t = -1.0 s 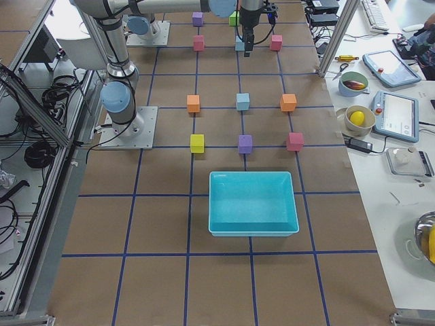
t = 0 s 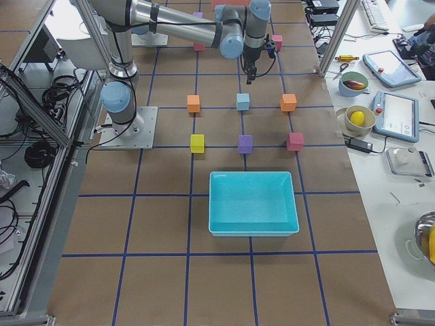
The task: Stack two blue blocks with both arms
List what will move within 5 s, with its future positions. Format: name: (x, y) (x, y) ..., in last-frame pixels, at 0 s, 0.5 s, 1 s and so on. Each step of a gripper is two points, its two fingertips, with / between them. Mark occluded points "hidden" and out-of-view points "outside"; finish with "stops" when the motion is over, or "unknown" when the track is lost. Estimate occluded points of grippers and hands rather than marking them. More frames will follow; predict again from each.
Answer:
light blue block: (243, 102) (243, 101) (244, 98) (239, 88) (226, 67) (220, 68) stops
light blue block: hidden hidden hidden hidden (241, 43) (241, 43) (240, 44) (239, 45) (239, 46) (231, 48) (224, 52)
left gripper: outside outside outside outside (241, 29)/(241, 24) (241, 37)/(241, 32) (241, 42)/(241, 38) (239, 45)/(239, 40) (237, 47)/(238, 42) (230, 49)/(231, 44) (223, 52)/(223, 47)
right gripper: (249, 84)/(249, 77) (244, 99)/(243, 92) (244, 100)/(244, 93) (238, 93)/(239, 86) (224, 71)/(225, 65) (222, 70)/(222, 64) (226, 67)/(226, 61) (236, 60)/(236, 54) (246, 53)/(246, 47) (247, 50)/(247, 44) (247, 49)/(247, 44)

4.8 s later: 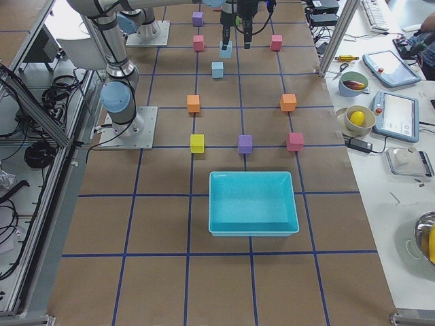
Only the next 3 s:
light blue block: (226, 50) (221, 54) (219, 57) (218, 59) stops
left gripper: (224, 50)/(225, 46) (220, 55)/(221, 50) (218, 58)/(219, 53) (218, 60)/(219, 55) (219, 60)/(219, 54) (224, 52)/(225, 46) outside

